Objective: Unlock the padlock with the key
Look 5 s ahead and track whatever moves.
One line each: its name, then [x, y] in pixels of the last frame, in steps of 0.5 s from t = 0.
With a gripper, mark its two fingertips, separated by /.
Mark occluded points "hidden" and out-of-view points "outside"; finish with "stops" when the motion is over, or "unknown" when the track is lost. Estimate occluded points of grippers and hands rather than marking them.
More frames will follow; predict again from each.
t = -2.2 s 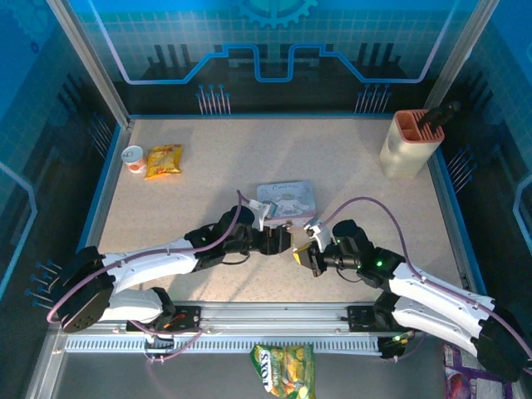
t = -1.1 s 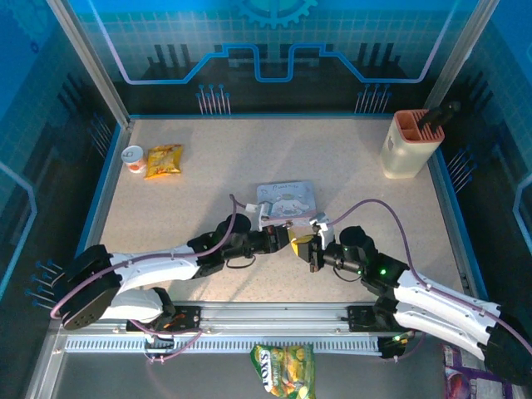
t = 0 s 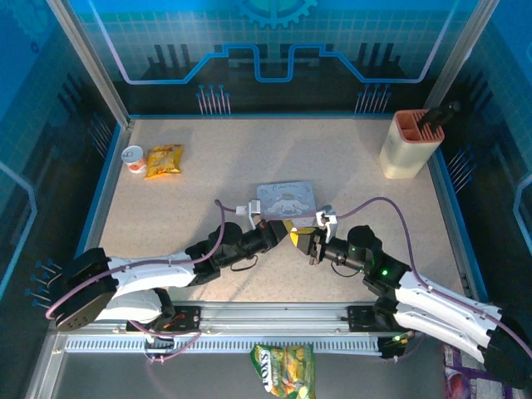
small padlock: [288, 224] hidden hidden hidden hidden hidden [280, 219] [279, 218] [276, 220] [276, 227] [282, 228]
small silver key: [292, 230] [306, 230] [320, 229] [333, 229] [331, 230] [330, 231] [328, 232] [327, 232] [322, 236] [307, 248] [300, 244]
robot's left gripper: [291, 225]/[291, 225] [273, 227]/[284, 225] [275, 232]/[289, 241] [274, 230]/[287, 240] [269, 222]/[282, 229] [271, 228]/[284, 232] [269, 226]/[282, 227] [272, 223]/[280, 224] [275, 224]/[279, 224] [276, 233]/[279, 232] [284, 231]/[285, 230]
robot's right gripper: [293, 233]/[293, 233] [309, 227]/[309, 227] [320, 233]/[320, 233] [334, 233]/[334, 233] [332, 235]/[332, 235] [330, 237]/[330, 237] [329, 237]/[329, 237] [329, 237]/[329, 237] [326, 239]/[326, 239] [306, 257]/[306, 257] [300, 245]/[300, 245]

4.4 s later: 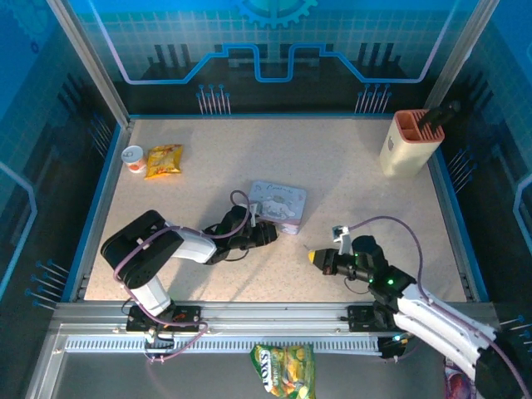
light blue tin box: [277, 206] [282, 208] [287, 209] stops
small padlock: [274, 227] [281, 228] [287, 229] [287, 228] [288, 227] stops
small silver key: [308, 249] [302, 245] [295, 240] [296, 240] [296, 238] [295, 237] stops
robot's left gripper: [274, 233]/[277, 232] [283, 231]/[284, 230] [286, 229]/[287, 228] [287, 228]/[288, 227] [287, 227]/[288, 226] [288, 226]/[289, 224] [288, 227]/[289, 225] [290, 227]/[290, 226] stops
robot's right gripper: [311, 254]/[311, 254] [302, 248]/[302, 249] [297, 242]/[297, 242] [298, 242]/[298, 242] [297, 243]/[297, 243] [297, 240]/[298, 240] stops

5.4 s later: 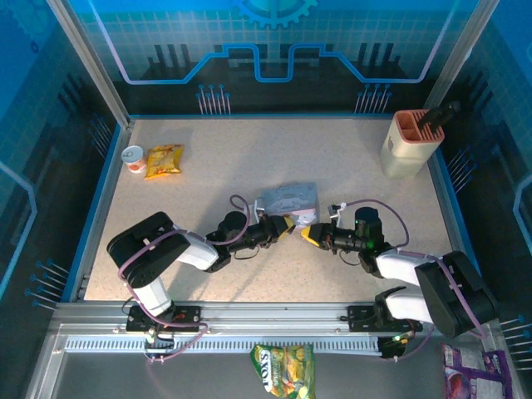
light blue tin box: [289, 206] [289, 206] [289, 206] [288, 211] [286, 217] [286, 219] [285, 219] [285, 219] [287, 216] [291, 213] [294, 212]
small padlock: [292, 226] [292, 227] [292, 227] [288, 232] [285, 237] stops
small silver key: [298, 232] [296, 232] [295, 233] [292, 241] [290, 249] [286, 250] [284, 248] [283, 248] [283, 248] [286, 248] [290, 247]
robot's left gripper: [293, 226]/[294, 225] [291, 226]/[292, 224] [292, 227]/[293, 225] [291, 234]/[293, 233] [283, 237]/[285, 236] [281, 238]/[283, 236] [281, 238]/[283, 237] [281, 238]/[283, 237] [280, 237]/[282, 235] [269, 232]/[279, 228] [261, 200]/[282, 201]
robot's right gripper: [302, 233]/[302, 233] [297, 234]/[297, 234] [296, 234]/[296, 234] [300, 241]/[307, 242] [294, 255]/[302, 246] [286, 254]/[295, 244] [285, 247]/[290, 242] [285, 244]/[286, 243] [284, 245]/[284, 245] [287, 248]/[287, 248] [289, 247]/[289, 247]

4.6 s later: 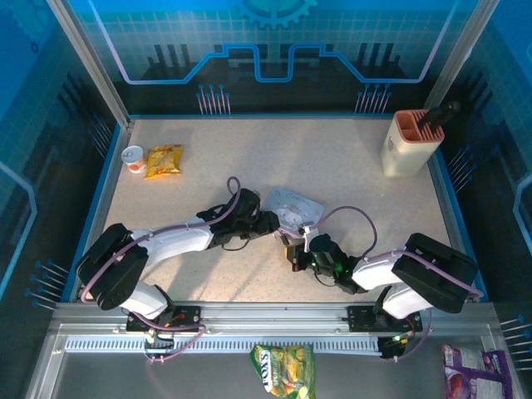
light blue tin box: [292, 213] [295, 212] [298, 212] [295, 211] [292, 209] [289, 207] [286, 204] [285, 204] [285, 204] [286, 204] [289, 202]
small padlock: [283, 238] [286, 236] [289, 235] [289, 235] [286, 235] [282, 233] hidden hidden [281, 227] [284, 228] [292, 223]
small silver key: [287, 248] [291, 246] [294, 245] [294, 245] [291, 245] hidden hidden hidden hidden [288, 239] [291, 236]
robot's left gripper: [266, 228]/[277, 224] [260, 202]/[282, 204] [259, 203]/[282, 205] [255, 204]/[278, 203] [252, 205]/[275, 202] [246, 204]/[269, 199] [245, 204]/[267, 199] [244, 205]/[266, 200] [244, 205]/[266, 200] [245, 208]/[267, 201] [251, 215]/[272, 207]
robot's right gripper: [288, 248]/[288, 248] [290, 248]/[290, 248] [295, 246]/[295, 246] [297, 254]/[303, 252] [295, 246]/[306, 242] [283, 246]/[301, 236] [283, 240]/[298, 231] [286, 236]/[292, 233] [289, 241]/[292, 239] stops

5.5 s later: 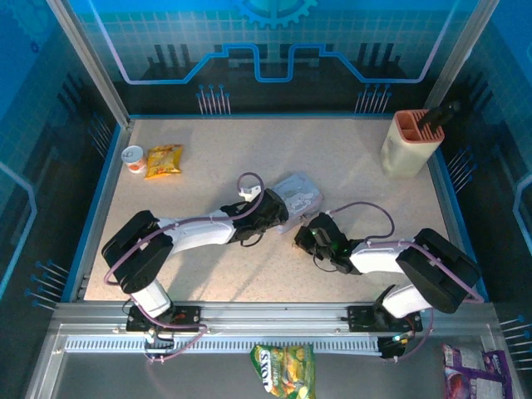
light blue tin box: [292, 203] [292, 203] [292, 202] [291, 197] [290, 184] stops
small padlock: [304, 219] [308, 217] [312, 216] [321, 218] [342, 221] [345, 233] [342, 245] stops
small silver key: [297, 244] [302, 233] [307, 229] [310, 227] hidden hidden [343, 261] stops
robot's left gripper: [260, 219]/[280, 212] [263, 220]/[283, 212] [264, 219]/[285, 212] [263, 217]/[284, 210] [262, 195]/[283, 190] [230, 194]/[257, 193] [192, 207]/[222, 205] [178, 206]/[209, 202] [166, 205]/[198, 200] [160, 202]/[191, 199] [173, 192]/[201, 193]
robot's right gripper: [299, 236]/[299, 237] [304, 229]/[305, 229] [305, 222]/[305, 223] [322, 222]/[323, 223] [342, 236]/[343, 236] [347, 249]/[348, 249] [344, 258]/[345, 258] [338, 254]/[352, 254] [343, 218]/[367, 218] [347, 211]/[377, 207] [345, 203]/[374, 197]

